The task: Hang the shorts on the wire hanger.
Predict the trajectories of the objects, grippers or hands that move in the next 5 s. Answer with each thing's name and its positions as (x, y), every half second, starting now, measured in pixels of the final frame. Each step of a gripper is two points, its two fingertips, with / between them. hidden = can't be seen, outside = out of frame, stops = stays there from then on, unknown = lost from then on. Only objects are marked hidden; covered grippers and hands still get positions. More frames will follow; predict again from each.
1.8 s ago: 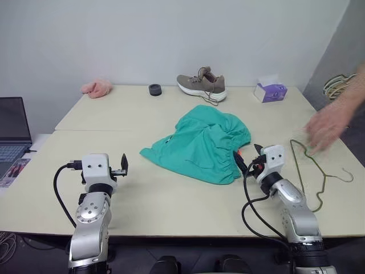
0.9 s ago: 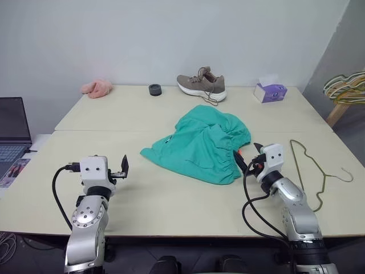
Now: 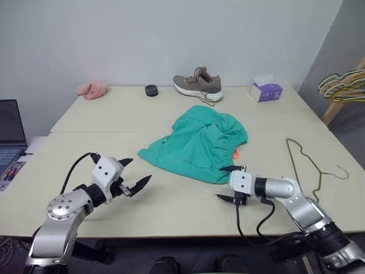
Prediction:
green shorts: (200, 145) (198, 143) (198, 140) (197, 141) (193, 142) (191, 161) (190, 185) (189, 187) (190, 193) (189, 195) (187, 196)
green wire hanger: (310, 173) (309, 173) (308, 172) (303, 169) (300, 167) (299, 166) (299, 167) (298, 166) (298, 166) (295, 165) (291, 163)
left gripper: (133, 159)/(152, 175) (139, 157)/(156, 174) (149, 151)/(161, 170) (155, 154)/(158, 166) (149, 167)/(149, 171) (144, 206)/(144, 208) (139, 250)/(139, 253) (142, 254)/(142, 257) (148, 244)/(143, 268) (169, 197)/(171, 224) (184, 162)/(191, 188)
right gripper: (216, 195)/(219, 170) (218, 179)/(219, 170) (216, 166)/(216, 163) (217, 162)/(217, 159) (224, 151)/(224, 148) (235, 176)/(235, 174) (246, 212)/(246, 210) (246, 212)/(246, 210) (253, 227)/(243, 212) (273, 189)/(282, 179) (287, 164)/(312, 159)

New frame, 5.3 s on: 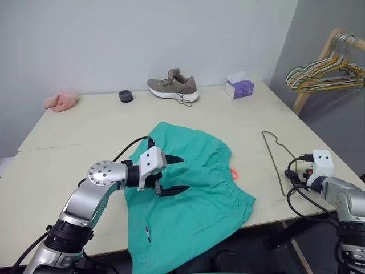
green wire hanger: (287, 162) (283, 160) (272, 138) (223, 136) (196, 144) (194, 148) (196, 155) (200, 168) (199, 173) (207, 170) (248, 162)
left gripper: (184, 160)/(190, 186) (180, 156)/(188, 181) (163, 138)/(175, 157) (158, 137)/(171, 152) (171, 159)/(177, 174) (173, 171)/(174, 173) (171, 177)/(173, 179) (170, 184)/(171, 187) (170, 185)/(171, 190) (169, 173)/(172, 186) (150, 158)/(157, 168)
right gripper: (289, 171)/(311, 166) (300, 166)/(303, 165) (286, 135)/(288, 134) (239, 126)/(239, 123) (214, 130)/(214, 128) (213, 134)/(213, 129) (224, 154)/(228, 128) (228, 191)/(227, 166) (227, 188)/(228, 184) (234, 192)/(234, 189) (259, 195)/(259, 193)

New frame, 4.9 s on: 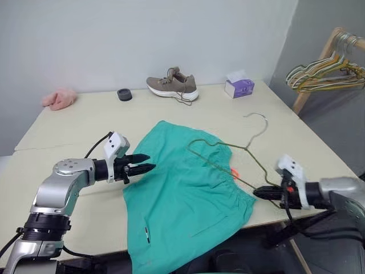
green shorts: (184, 196) (182, 196) (180, 196) (180, 196) (178, 196) (179, 196) (180, 196) (180, 196) (181, 196) (178, 197) (176, 192)
green wire hanger: (240, 161) (258, 167) (266, 172) (273, 178) (263, 174) (259, 170) (268, 177) (264, 177) (253, 173) (237, 166) (224, 146)
left gripper: (151, 157)/(156, 166) (152, 157)/(159, 169) (154, 155)/(162, 169) (155, 154)/(164, 170) (155, 155)/(164, 171) (152, 155)/(162, 171) (152, 158)/(161, 174) (152, 159)/(161, 175) (151, 161)/(160, 177) (152, 160)/(161, 176) (145, 135)/(159, 151)
right gripper: (253, 194)/(253, 191) (266, 201)/(267, 198) (272, 206)/(272, 203) (278, 212)/(279, 209) (268, 208)/(269, 206) (266, 204)/(267, 202) (274, 212)/(275, 211) (270, 211)/(270, 209) (262, 207)/(262, 205) (240, 196)/(241, 194) (234, 174)/(234, 172)

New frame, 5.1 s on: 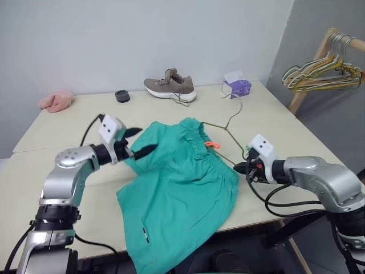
green shorts: (176, 191) (173, 195) (171, 199) (169, 204) (168, 204) (166, 204) (167, 203) (173, 202) (173, 202) (177, 201) (180, 200)
green wire hanger: (221, 141) (205, 147) (196, 150) (186, 154) (187, 153) (185, 147) (185, 145) (180, 149) (174, 155) stops
left gripper: (143, 129)/(158, 145) (147, 132)/(158, 144) (155, 148)/(161, 155) (164, 163)/(164, 166) (164, 169)/(164, 171) (162, 167)/(162, 169) (162, 166)/(162, 168) (155, 174)/(156, 176) (147, 178)/(147, 180) (145, 177)/(145, 178) (142, 176)/(143, 178)
right gripper: (233, 168)/(234, 167) (225, 166)/(226, 163) (220, 163)/(221, 160) (216, 160)/(216, 158) (231, 179)/(233, 163) (228, 190)/(233, 176) (216, 183)/(216, 181) (224, 170)/(225, 169) (225, 168)/(225, 166) (227, 167)/(228, 165) (231, 165)/(231, 163)

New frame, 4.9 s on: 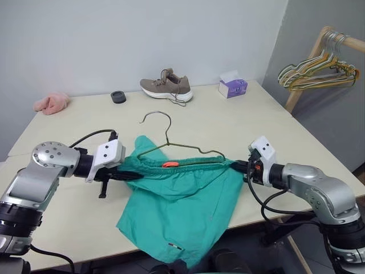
green shorts: (179, 200) (185, 199) (185, 197) (186, 196) (187, 196) (189, 197) (190, 199) (191, 199) (199, 197) (248, 192) (325, 190)
green wire hanger: (172, 156) (174, 159) (174, 158) (174, 161) (178, 164) (181, 165) (185, 166) (186, 166) (216, 157) (250, 151) hidden
left gripper: (143, 175)/(144, 177) (140, 178)/(140, 180) (141, 179)/(142, 181) (143, 181)/(143, 183) (146, 183)/(147, 185) (150, 183)/(151, 185) (154, 183)/(155, 184) (157, 174)/(159, 182) (146, 155)/(151, 165) (171, 140)/(179, 158) (216, 123)/(224, 150)
right gripper: (229, 166)/(230, 164) (236, 163)/(237, 161) (233, 161)/(234, 159) (220, 160)/(220, 158) (210, 164)/(211, 161) (211, 173)/(213, 170) (212, 183)/(214, 178) (213, 178)/(213, 176) (234, 178)/(235, 176) (260, 178)/(261, 176) outside

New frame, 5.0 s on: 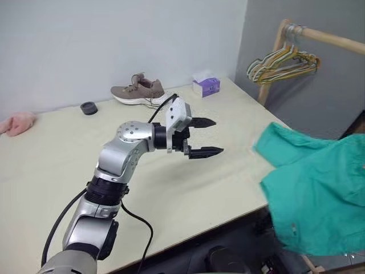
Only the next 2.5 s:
green shorts: (325, 190) (354, 175) (347, 169) (345, 170) (348, 176) (351, 179)
left gripper: (216, 123)/(224, 150) (229, 118)/(238, 146) (238, 115)/(246, 145) (245, 126)/(251, 157) (245, 127)/(250, 158) (241, 125)/(248, 155)

